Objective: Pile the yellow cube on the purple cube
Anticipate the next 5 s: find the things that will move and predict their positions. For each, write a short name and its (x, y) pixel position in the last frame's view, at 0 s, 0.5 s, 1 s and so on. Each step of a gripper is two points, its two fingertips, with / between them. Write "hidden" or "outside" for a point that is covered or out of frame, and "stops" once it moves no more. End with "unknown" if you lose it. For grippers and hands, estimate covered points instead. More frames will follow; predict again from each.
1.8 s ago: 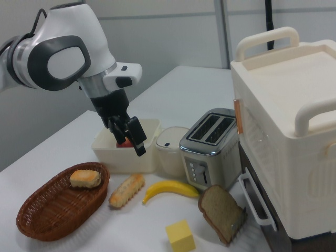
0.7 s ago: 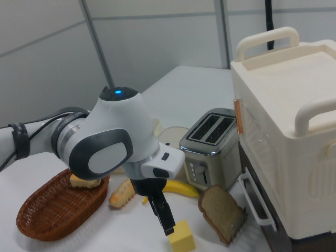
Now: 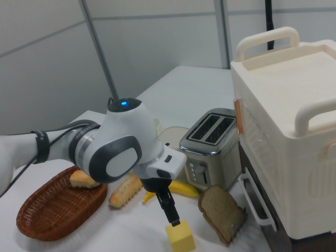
yellow cube: (181, 237) (181, 237) (181, 237) (181, 237) (181, 237) (181, 238) (185, 240) (199, 246) (211, 251) hidden hidden
gripper: (176, 224)/(167, 202) (179, 229)/(173, 206) (181, 231)/(174, 208) (182, 237)/(175, 215) (184, 242)/(178, 219) (185, 248)/(179, 225) (185, 246)/(181, 232) (196, 230)/(191, 214) outside outside outside

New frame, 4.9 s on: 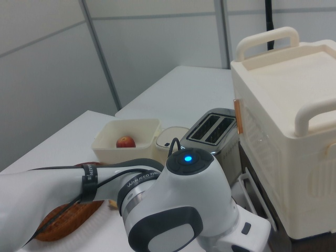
gripper: outside outside outside outside outside outside outside/(207, 235) (164, 173)/(146, 157) (155, 172)/(138, 159) (158, 164)/(141, 149) (161, 164)/(142, 150)

